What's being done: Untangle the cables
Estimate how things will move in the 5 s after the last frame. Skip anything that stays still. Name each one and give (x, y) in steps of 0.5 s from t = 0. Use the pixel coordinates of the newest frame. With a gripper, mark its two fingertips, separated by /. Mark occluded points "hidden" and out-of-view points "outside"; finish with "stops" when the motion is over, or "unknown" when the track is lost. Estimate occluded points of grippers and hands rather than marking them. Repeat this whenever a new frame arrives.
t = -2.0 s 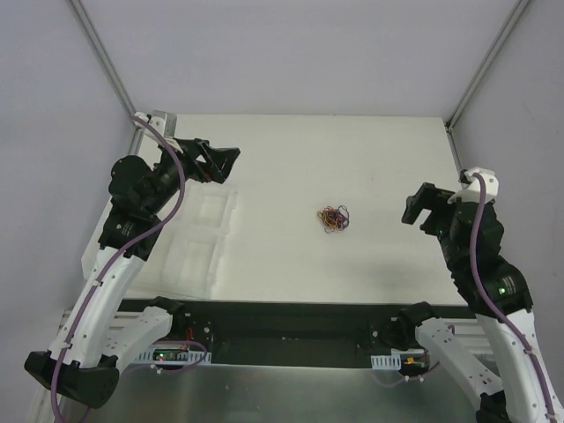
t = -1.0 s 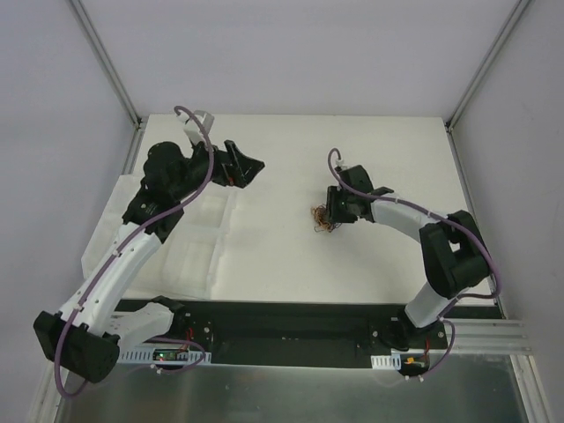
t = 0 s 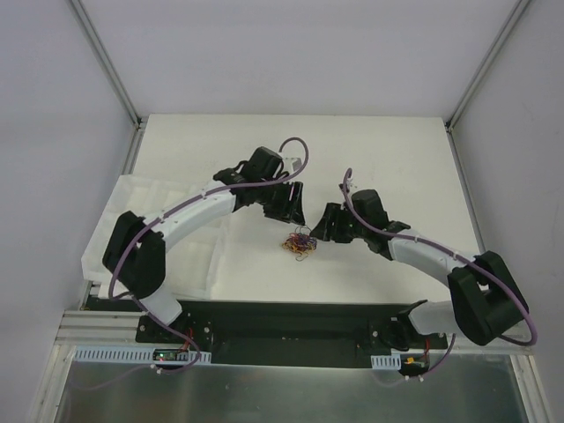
orange, red and yellow cable bundle: (298, 244) (295, 246) (294, 246) (294, 245) (332, 239) (370, 236) (366, 232) stops
thin dark cable: (300, 241) (298, 241) (297, 241) (297, 240) (299, 216) (210, 176) (244, 187) (220, 172) (214, 205) (221, 213) (221, 215)
thin dark cable: (301, 241) (298, 241) (298, 241) (299, 239) (336, 233) (377, 232) (372, 230) stops
thin purple cable: (304, 242) (301, 243) (300, 243) (301, 241) (338, 234) (378, 233) (374, 232) stops
robot's left gripper: (293, 221)/(304, 222) (291, 236)/(299, 236) (293, 242)/(300, 242) (293, 241)/(293, 241) (269, 192)/(269, 192) (218, 157)/(218, 157) (226, 158)/(226, 158) (212, 148)/(212, 148) (199, 172)/(199, 172) (203, 195)/(203, 195) (207, 201)/(207, 201)
robot's right gripper: (311, 233)/(322, 234) (303, 237)/(311, 238) (300, 241)/(308, 242) (301, 243)/(305, 244) (348, 234)/(348, 234) (390, 245)/(392, 245) (375, 237)/(384, 240) stops

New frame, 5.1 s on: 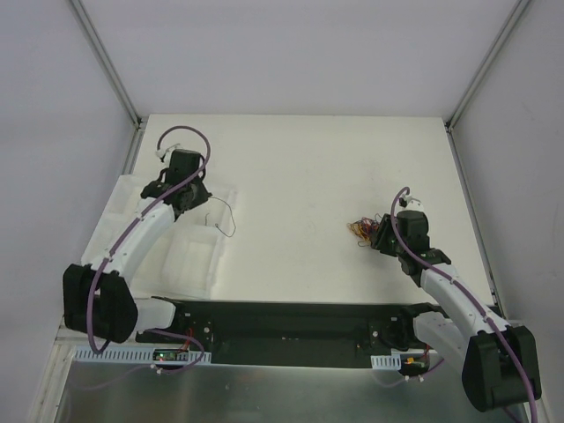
thin dark cable: (220, 214) (209, 203) (204, 206) (199, 207) (197, 205) (204, 207) (224, 222) (215, 211) (189, 190) hidden hidden
robot's left gripper: (202, 197)/(202, 197) (176, 184)/(176, 184) (164, 185)/(164, 185) (176, 187)/(176, 187) (158, 186)/(158, 186) (185, 190)/(185, 190) (211, 203)/(211, 203) (185, 192)/(185, 192) (160, 172)/(160, 172) (201, 194)/(201, 194) (209, 211)/(211, 211)

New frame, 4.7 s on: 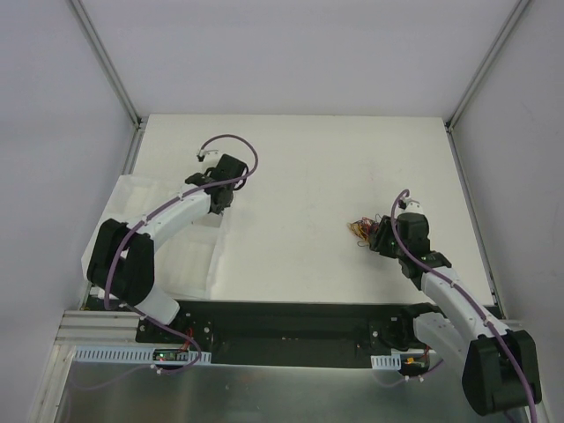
orange, red and yellow cable bundle: (364, 231) (364, 231) hidden hidden (361, 230) (345, 237) (329, 244) (328, 245) (327, 246) (324, 247) (323, 249)
thin dark cable: (370, 229) (370, 229) hidden hidden (365, 235) (346, 243) (328, 251) (326, 253) stops
thin purple cable: (372, 231) (372, 231) hidden hidden (369, 240) (350, 248) (331, 256) (328, 257) stops
robot's left gripper: (207, 204)/(207, 204) (201, 210)/(217, 206) (259, 179)/(279, 179) (286, 214)/(301, 215) (292, 220)/(307, 222) (296, 221)/(304, 223) (305, 231)/(314, 233) (320, 229)/(329, 230) (322, 243)/(331, 245) (316, 247)/(328, 249) (319, 245)/(325, 247)
robot's right gripper: (370, 238)/(380, 241) (370, 239)/(380, 241) (362, 240)/(373, 242) (313, 252)/(319, 250) (368, 221)/(385, 228) (325, 246)/(325, 246) (331, 241)/(340, 241) (337, 247)/(346, 248) (336, 250)/(345, 251) stops

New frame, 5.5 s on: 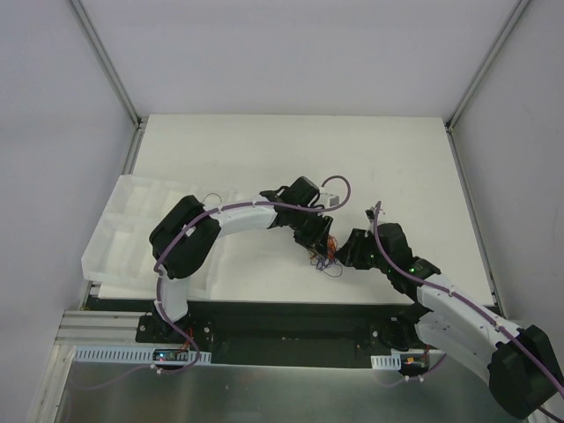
orange, red and yellow cable bundle: (323, 249) (323, 249) (323, 248) (322, 247) (319, 248) (318, 248) (317, 247) (316, 243) (317, 233) (277, 252) (298, 246)
thin dark cable: (323, 254) (323, 254) (323, 254) (323, 253) (321, 252) (320, 252) (320, 249) (319, 236) (311, 196) (313, 214) (325, 193)
thin purple cable: (327, 261) (327, 261) (327, 262) (326, 261) (325, 259) (325, 259) (326, 257) (326, 248) (311, 218) (298, 249) (317, 246)
robot's left gripper: (322, 253)/(328, 256) (318, 250)/(324, 253) (313, 244)/(321, 248) (315, 251)/(322, 255) (318, 251)/(324, 254) (320, 251)/(322, 252) (324, 250)/(324, 250) (332, 228)/(332, 228) (311, 184)/(311, 184) (327, 194)/(327, 194) (343, 164)/(343, 164)
robot's right gripper: (335, 254)/(344, 254) (333, 253)/(342, 253) (329, 256)/(338, 256) (326, 254)/(333, 255) (328, 252)/(329, 253) (328, 252)/(329, 252) (322, 249)/(331, 250) (335, 247)/(337, 248) (361, 239)/(371, 242) (316, 229)/(335, 218) (309, 220)/(316, 219)

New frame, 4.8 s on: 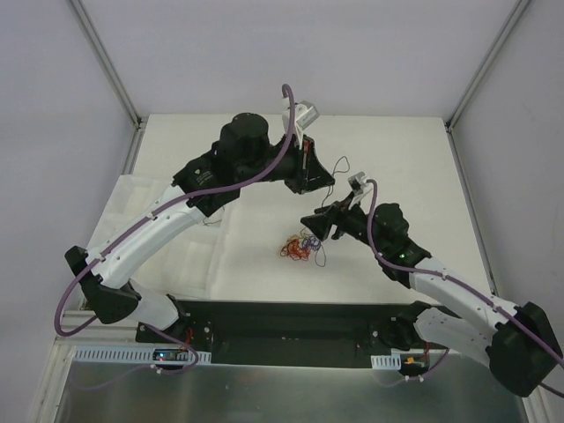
thin dark cable: (323, 204) (328, 175) (282, 172) (230, 195) (210, 199) (208, 208) (206, 215) (207, 217) hidden hidden hidden
thin purple cable: (312, 246) (324, 245) stops
robot's left gripper: (336, 181)/(336, 181) (326, 151)/(326, 151) (282, 156)/(282, 156) (233, 159)/(233, 159) (217, 170)/(217, 170) (205, 185)/(205, 185) (210, 209)/(210, 209) (203, 208)/(218, 207) (262, 211)/(275, 214) (301, 236)/(310, 239) (300, 239)/(310, 242)
robot's right gripper: (302, 218)/(315, 210) (350, 218)/(354, 220) (345, 215)/(358, 216) (346, 225)/(359, 225) (347, 229)/(360, 228) (347, 229)/(361, 228) (348, 229)/(361, 229) (348, 229)/(361, 229) (341, 233)/(353, 232) (328, 237)/(338, 236) (324, 242)/(326, 241)

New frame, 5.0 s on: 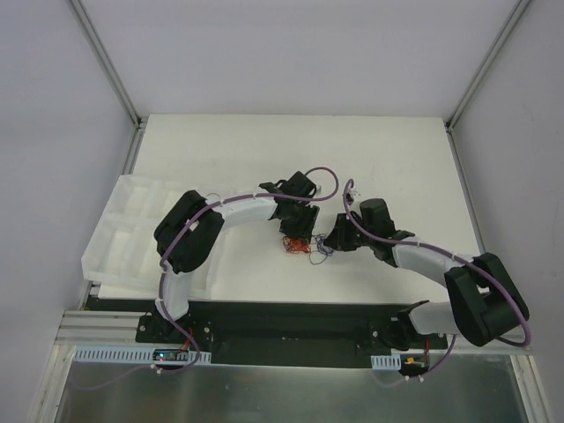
orange, red and yellow cable bundle: (297, 242) (297, 242) (298, 242) (295, 243) (289, 244) (288, 244) (284, 243) stops
thin purple cable: (323, 247) (333, 231) (345, 223) (326, 245) (325, 251) (324, 252) (328, 247) (417, 208) (393, 207) (358, 211) (342, 217)
robot's left gripper: (300, 239)/(310, 242) (298, 239)/(308, 242) (299, 238)/(309, 241) (296, 236)/(309, 241) (298, 222)/(313, 227) (296, 239)/(308, 243) (293, 240)/(304, 243) (295, 237)/(306, 239) (301, 204)/(316, 215) (332, 198)/(345, 216) (363, 218)/(366, 230)
robot's right gripper: (324, 242)/(325, 242) (347, 220)/(347, 220) (398, 192)/(398, 192) (443, 190)/(443, 190) (352, 239)/(375, 239) (333, 242)/(353, 238) (352, 235)/(352, 235) (439, 176)/(439, 176) (401, 179)/(401, 179) (373, 183)/(373, 183) (363, 190)/(363, 190)

